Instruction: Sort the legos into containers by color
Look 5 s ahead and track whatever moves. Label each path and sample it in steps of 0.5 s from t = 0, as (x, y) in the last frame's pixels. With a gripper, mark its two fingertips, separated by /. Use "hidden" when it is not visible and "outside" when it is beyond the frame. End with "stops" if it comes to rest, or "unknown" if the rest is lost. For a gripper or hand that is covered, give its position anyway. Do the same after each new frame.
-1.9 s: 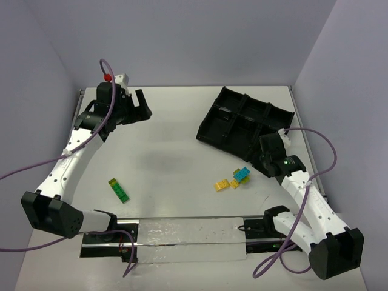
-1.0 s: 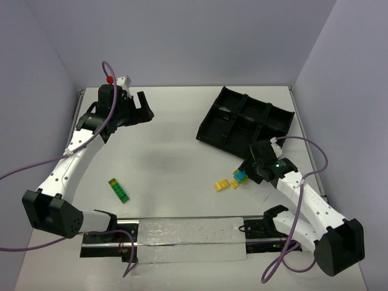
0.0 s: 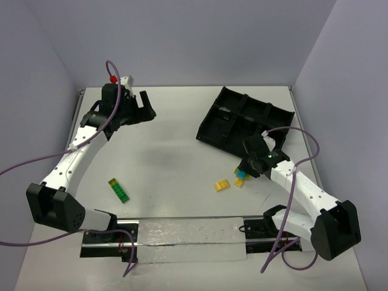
blue lego brick: (242, 173) (244, 174) (245, 175) (224, 159) (209, 150) (204, 147) stops
lime green lego brick: (242, 174) (244, 175) (244, 176) (221, 159) (205, 150) (200, 147) stops
long yellow lego plate: (241, 178) (243, 178) (243, 179) (220, 163) (205, 153) (199, 150) stops
robot's left gripper: (136, 118)/(155, 114) (137, 118)/(156, 114) (137, 119)/(156, 115) (162, 137)/(177, 134) (184, 148)/(190, 145) (185, 149)/(193, 146) (183, 150)/(192, 147) (186, 152)/(193, 149) (189, 153)/(195, 150) (191, 152)/(196, 149) (193, 150)/(195, 149)
robot's right gripper: (241, 169)/(247, 172) (239, 170)/(251, 174) (242, 172)/(250, 174) (221, 156)/(228, 158) (202, 146)/(209, 147) (200, 144)/(207, 145) (200, 144)/(207, 145) (200, 144)/(207, 145) (200, 145)/(207, 146) stops

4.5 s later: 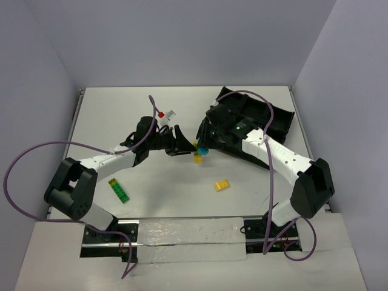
blue lego brick: (203, 148) (202, 149) (202, 149) (203, 151) (212, 148) (239, 131) hidden hidden hidden hidden (243, 142)
lime green lego brick: (199, 149) (198, 149) (198, 149) (198, 152) (198, 155) (198, 153) (199, 151) (199, 149) (199, 163) (198, 165) (195, 165)
long yellow lego plate: (198, 152) (197, 152) (197, 152) (197, 155) (195, 157) (193, 154) (195, 152) (196, 151) (196, 165) stops
robot's left gripper: (191, 151)/(196, 149) (193, 150)/(195, 149) (193, 150)/(195, 148) (192, 153)/(195, 152) (191, 156)/(194, 155) (190, 152)/(193, 151) (190, 145)/(193, 145) (192, 149)/(194, 148) (193, 161)/(195, 160) (192, 163)/(195, 162) (184, 163)/(195, 160)
robot's right gripper: (198, 146)/(205, 147) (197, 146)/(205, 147) (198, 146)/(205, 147) (199, 149)/(206, 149) (207, 147)/(215, 148) (238, 128)/(245, 130) (233, 127)/(246, 130) (214, 149)/(230, 149) (215, 148)/(231, 147) (204, 159)/(217, 150) (196, 166)/(205, 153)

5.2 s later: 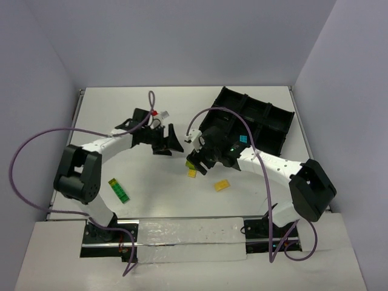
lime green lego brick: (193, 165) (193, 165) (192, 162) (190, 156) (190, 139) (190, 135) (190, 137) (190, 137) (200, 133) (221, 125) (220, 127)
small green lego brick: hidden hidden hidden hidden (190, 143) (189, 139) (189, 141) (188, 142) (189, 141) (189, 136) (188, 133)
long yellow lego plate: (193, 168) (193, 168) (192, 165) (190, 160) (189, 144) (187, 140) (187, 142) (186, 144) (188, 143) (188, 138) (187, 135)
robot's left gripper: (172, 154)/(183, 150) (148, 138)/(160, 132) (147, 139)/(159, 133) (148, 141)/(160, 135) (165, 147)/(173, 143) (172, 146)/(178, 141) (176, 144)/(180, 140) (181, 142)/(181, 142) (182, 144)/(182, 144) (182, 137)/(182, 137) (181, 133)/(181, 133)
robot's right gripper: (196, 168)/(204, 155) (192, 167)/(199, 156) (193, 165)/(197, 160) (190, 157)/(195, 152) (188, 141)/(195, 139) (189, 136)/(196, 136) (189, 139)/(196, 138) (188, 140)/(195, 139) (194, 137)/(201, 136) (223, 126)/(231, 126) (218, 124)/(225, 125)

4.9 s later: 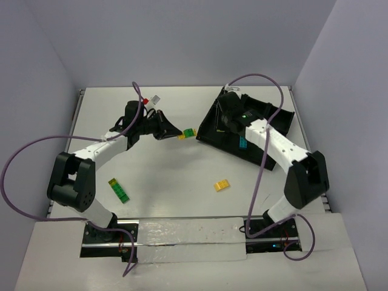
small green lego brick: (189, 133) (187, 133) (187, 132) (187, 132) (186, 132) (186, 132) (187, 132) (203, 122) (221, 111) hidden hidden
long yellow lego plate: (187, 135) (186, 135) (186, 133) (185, 133) (185, 133) (185, 134) (185, 133) (181, 134) (177, 134) (177, 131) (182, 124)
robot's left gripper: (181, 133)/(181, 133) (180, 133)/(180, 133) (180, 131)/(180, 131) (180, 132)/(180, 132) (179, 132)/(180, 132) (179, 132)/(180, 132) (179, 132)/(179, 132) (176, 132)/(176, 132) (176, 132)/(176, 132) (175, 130)/(175, 130) (178, 121)/(178, 121)
robot's right gripper: (218, 124)/(225, 125) (213, 123)/(226, 123) (206, 124)/(218, 124) (187, 138)/(198, 135) (185, 137)/(193, 135) (182, 135)/(190, 133) (184, 134)/(190, 133) (199, 120)/(206, 120) (229, 100)/(236, 102) (232, 99)/(238, 100) (226, 92)/(236, 95)

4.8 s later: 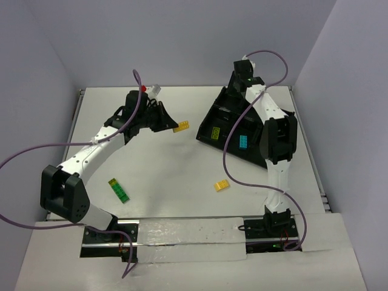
long yellow lego plate: (179, 127) (186, 118) (201, 120) (219, 116) (229, 111) (229, 112) (229, 115) (227, 115) (225, 115) (225, 116) (240, 105)
robot's left gripper: (177, 125)/(177, 125) (182, 117)/(182, 117) (196, 118)/(196, 118) (214, 114)/(214, 114) (223, 109)/(223, 109) (222, 110)/(222, 110) (222, 110)/(222, 110) (219, 113)/(219, 113) (218, 112)/(218, 112) (217, 114)/(217, 112) (212, 117)/(216, 110)
robot's right gripper: (229, 93)/(235, 95) (226, 98)/(237, 101) (234, 102)/(246, 106) (237, 113)/(251, 119) (225, 118)/(235, 125) (225, 110)/(231, 116) (227, 106)/(232, 111) (228, 104)/(231, 108) (226, 108)/(229, 111) (226, 109)/(228, 111) (236, 108)/(237, 109)

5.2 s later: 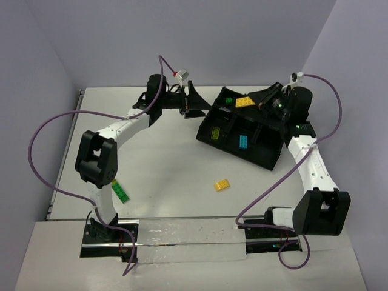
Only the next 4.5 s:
long yellow lego plate: (247, 101) (260, 99) (259, 105) (247, 110) (247, 110) (247, 110) (247, 110) (247, 110) (247, 110) hidden
short yellow lego brick: (222, 186) (222, 186) (222, 186) (222, 186) (222, 186) (222, 186) (220, 185) (216, 182) (213, 175) (238, 120)
robot's left gripper: (205, 114)/(211, 107) (172, 118)/(188, 114) (146, 140)/(165, 134) (146, 141)/(165, 135) (147, 140)/(166, 133) (147, 141)/(166, 135) stops
robot's right gripper: (249, 94)/(251, 96) (263, 93)/(265, 95) (257, 91)/(266, 98) (254, 98)/(267, 106) (220, 148)/(235, 151) (219, 189)/(235, 191) (211, 190)/(227, 192) (207, 181)/(219, 180) (208, 170)/(215, 169) (236, 117)/(242, 119)

